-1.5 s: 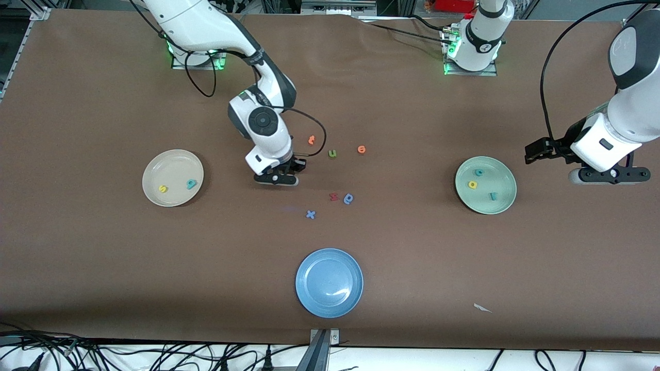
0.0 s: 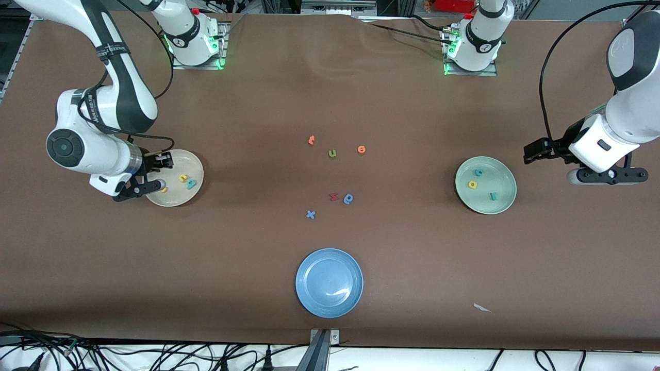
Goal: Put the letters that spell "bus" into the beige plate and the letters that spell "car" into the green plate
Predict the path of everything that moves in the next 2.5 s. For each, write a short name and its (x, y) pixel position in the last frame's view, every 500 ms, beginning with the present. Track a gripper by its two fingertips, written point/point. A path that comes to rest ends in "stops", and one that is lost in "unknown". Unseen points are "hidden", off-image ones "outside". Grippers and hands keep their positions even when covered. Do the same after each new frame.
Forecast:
robot's right gripper: (159, 169)/(170, 166) (145, 171)/(173, 162) (124, 177)/(156, 170) (89, 162)/(126, 156) (67, 148)/(107, 142) (65, 143)/(105, 138)

